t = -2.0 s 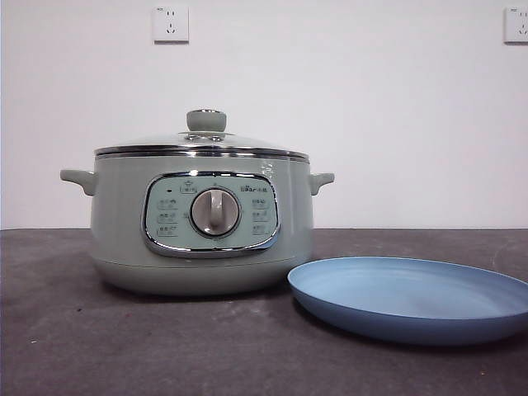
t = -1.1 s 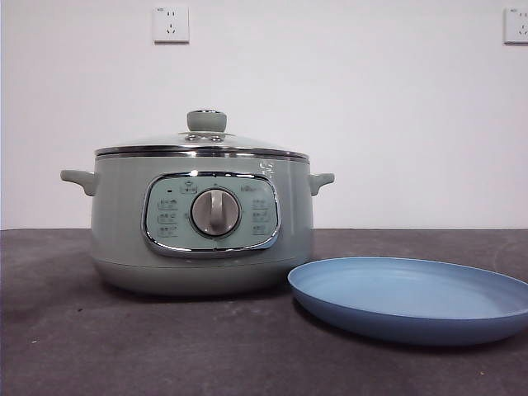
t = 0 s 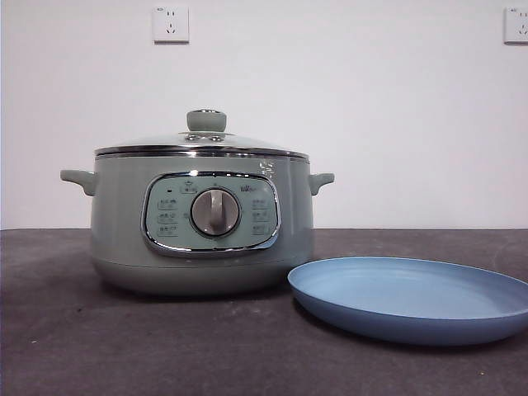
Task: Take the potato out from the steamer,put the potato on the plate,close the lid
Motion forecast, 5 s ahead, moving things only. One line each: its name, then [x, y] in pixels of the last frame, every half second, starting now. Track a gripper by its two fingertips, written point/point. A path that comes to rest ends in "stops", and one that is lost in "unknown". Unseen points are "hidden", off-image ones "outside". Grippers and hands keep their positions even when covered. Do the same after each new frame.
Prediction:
glass lid with knob: [202, 141] [202, 141] [202, 141] [202, 141] [202, 141] [202, 141] [202, 140] [191, 118] [138, 40] hidden hidden
left gripper: outside outside [110, 9]/[153, 0] [164, 65]/[210, 44] [189, 115]/[238, 98] [196, 134]/[236, 125] [200, 130]/[230, 125] [187, 100]/[218, 96] [136, 17]/[167, 14] outside outside
right gripper: outside outside outside outside outside outside outside outside outside [260, 21]/[315, 41] [166, 80]/[237, 128]

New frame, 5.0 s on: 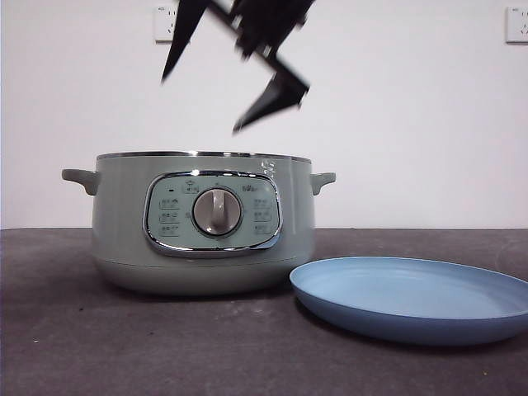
glass lid with knob: hidden hidden hidden hidden hidden [120, 11] [169, 63] [193, 111] [201, 134] [203, 139] [203, 140]
orange-brown potato: hidden hidden hidden hidden [403, 68] [421, 257] [444, 277] stops
left gripper: outside outside outside outside outside outside [164, 37]/[204, 32] [190, 92]/[224, 89] [199, 119]/[230, 117] [202, 128]/[232, 125] [193, 132]/[239, 126]
right gripper: [162, 82]/[233, 132] [157, 185]/[234, 209] [167, 211]/[213, 224] outside [352, 75]/[421, 75] [366, 256]/[438, 254] [374, 257]/[462, 255] [374, 133]/[455, 151] outside outside outside

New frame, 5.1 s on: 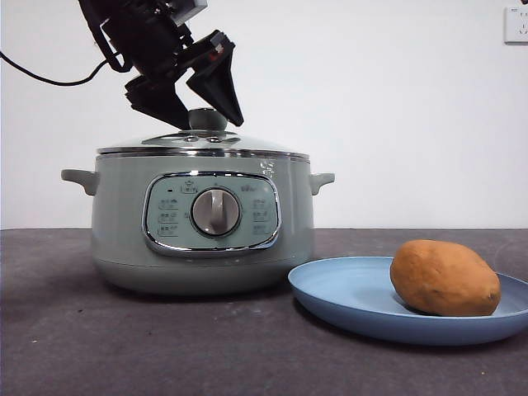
left gripper: [192, 133]/[240, 125] [169, 53]/[217, 30] outside outside outside outside outside outside outside outside outside
right gripper: outside [516, 15]/[526, 37] [515, 32]/[526, 52] [503, 20]/[526, 39] [491, 5]/[526, 23] stops

